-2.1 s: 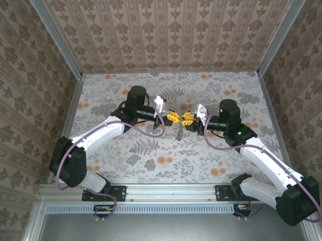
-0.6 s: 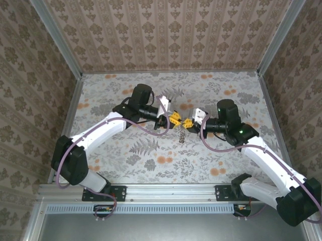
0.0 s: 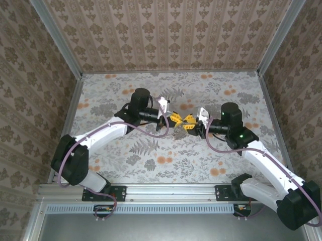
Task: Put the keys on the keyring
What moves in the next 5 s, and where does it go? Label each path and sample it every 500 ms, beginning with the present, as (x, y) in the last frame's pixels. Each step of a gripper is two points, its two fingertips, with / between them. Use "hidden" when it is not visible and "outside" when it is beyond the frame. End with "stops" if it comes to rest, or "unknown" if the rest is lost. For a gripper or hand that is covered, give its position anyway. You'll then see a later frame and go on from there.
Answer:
metal keyring disc with small rings: (180, 132) (181, 130) (182, 130) (183, 130) (183, 130) (183, 131) (188, 131) (193, 131) (197, 131) (212, 114) (229, 97)
robot's left gripper: (182, 122)/(182, 122) (183, 118)/(182, 118) (183, 119)/(183, 119) (184, 120)/(184, 120) (184, 120)/(184, 120) (184, 120)/(184, 120) (184, 120)/(184, 121) (185, 117)/(183, 127) (185, 112)/(185, 122) (189, 111)/(191, 121) (198, 119)/(201, 126)
robot's right gripper: (183, 126)/(184, 121) (187, 126)/(189, 120) (186, 123)/(188, 117) (185, 121)/(186, 118) (185, 121)/(186, 119) (185, 122)/(186, 119) (185, 120)/(185, 120) (190, 122)/(190, 122) (202, 124)/(202, 124) (215, 105)/(215, 105) (248, 91)/(248, 91)

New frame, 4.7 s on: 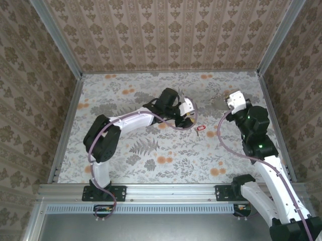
metal keyring disc with small rings: (221, 102) (235, 94) (240, 91) (235, 92) (237, 93) (236, 94) (232, 95) (223, 104) (208, 122) stops
key with red tag: (200, 130) hidden hidden (200, 130) (200, 130) (199, 129) (194, 130) (174, 136) (164, 140) stops
robot's left gripper: (193, 115)/(195, 123) (198, 123)/(202, 131) (194, 125)/(199, 132) (194, 125)/(199, 132) (197, 126)/(200, 131) (198, 126)/(200, 129) (191, 129)/(191, 129) (172, 136)/(173, 136) (163, 134)/(165, 137) (161, 133)/(165, 137) (160, 135)/(163, 138)
robot's right gripper: (229, 96)/(229, 96) (249, 89)/(249, 89) (248, 85)/(248, 85) (247, 85)/(247, 85) (246, 85)/(246, 85) (244, 84)/(244, 84) (243, 84)/(243, 84) (227, 96)/(227, 96) (214, 110)/(214, 110) (215, 113)/(215, 113) (215, 113)/(215, 113)

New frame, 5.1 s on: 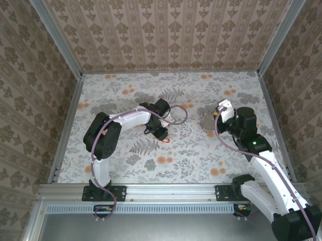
metal keyring disc with small rings: (209, 123) (209, 123) (209, 124) (202, 129) (186, 143) (181, 143) (180, 144) (179, 144) (179, 145) (180, 144) (182, 142)
key with red tag: (164, 140) (164, 140) (164, 139) (168, 134) hidden (175, 133) (176, 134) stops
robot's left gripper: (161, 136)/(163, 138) (160, 137)/(163, 139) (162, 139)/(162, 140) (165, 131)/(165, 131) (168, 127)/(168, 127) (174, 131)/(174, 131) (177, 135)/(176, 135) (177, 136)/(176, 136) (177, 136)/(177, 137) (177, 134)/(177, 135) (177, 133)/(177, 134)
robot's right gripper: (215, 113)/(215, 113) (216, 112)/(216, 112) (217, 112)/(217, 112) (203, 122)/(203, 121) (188, 135)/(188, 135) (184, 136)/(184, 136) (180, 139)/(180, 139) (180, 139)/(180, 138) (180, 138)/(180, 138) (181, 132)/(181, 132) (183, 132)/(183, 132)

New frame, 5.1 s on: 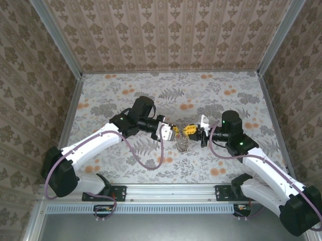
metal keyring disc with small rings: (182, 142) (182, 141) (178, 141) (178, 140) (177, 139) (176, 139) (176, 139) (176, 138) (175, 137) stops
key with red tag: (179, 135) (178, 133) (177, 133) (177, 133) (177, 132) (177, 132) (176, 132) (175, 132) (174, 131) stops
robot's left gripper: (178, 133)/(178, 133) (177, 129)/(176, 134) (176, 128)/(175, 134) (176, 130)/(176, 133) (176, 129)/(176, 130) (176, 130)/(176, 130) (175, 131)/(175, 131) (174, 128)/(174, 129) (174, 122)/(174, 126) (175, 124)/(174, 126) (173, 127)/(173, 127)
robot's right gripper: (184, 131)/(184, 131) (183, 130)/(183, 130) (180, 132)/(180, 132) (179, 131)/(179, 131) (180, 130)/(180, 130) (180, 131)/(180, 128) (179, 134)/(180, 130) (178, 131)/(178, 131) (177, 127)/(177, 127) (176, 126)/(176, 126) (176, 128)/(177, 124)

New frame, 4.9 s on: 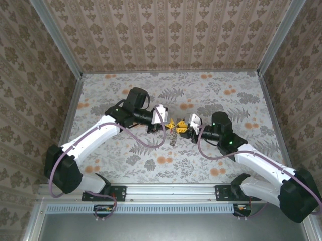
robot's left gripper: (174, 126)/(174, 126) (172, 127)/(172, 128) (172, 127)/(172, 127) (171, 124)/(170, 129) (167, 117)/(167, 124) (172, 127)/(171, 128) (172, 126)/(172, 127) (165, 116)/(165, 121) (171, 120)/(170, 125) (172, 125)/(172, 126) (171, 126)/(171, 126)

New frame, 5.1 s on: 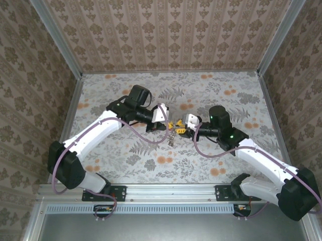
metal keyring disc with small rings: (172, 136) (173, 138) (174, 137) (171, 131) (173, 131) (170, 134) (169, 136) (168, 139) (167, 144) (168, 151) (170, 154)
key with red tag: (171, 130) (172, 132) (172, 131) (169, 126) (169, 124) (168, 130) (168, 132) (167, 135) (166, 141) (167, 145) (168, 148)
robot's left gripper: (172, 126)/(172, 127) (172, 129)/(172, 129) (170, 127)/(170, 128) (170, 122)/(169, 124) (170, 120)/(170, 120) (168, 124)/(168, 125) (168, 125)/(168, 125) (168, 130)/(168, 130) (167, 135)/(167, 136) (169, 141)/(168, 141) (171, 144)/(171, 144)
robot's right gripper: (175, 130)/(176, 125) (175, 129)/(175, 127) (173, 127)/(173, 127) (173, 120)/(173, 120) (172, 119)/(172, 119) (171, 125)/(172, 121) (172, 131)/(173, 126) (176, 128)/(176, 122) (176, 135)/(175, 128) (179, 134)/(178, 127) (175, 142)/(173, 135)

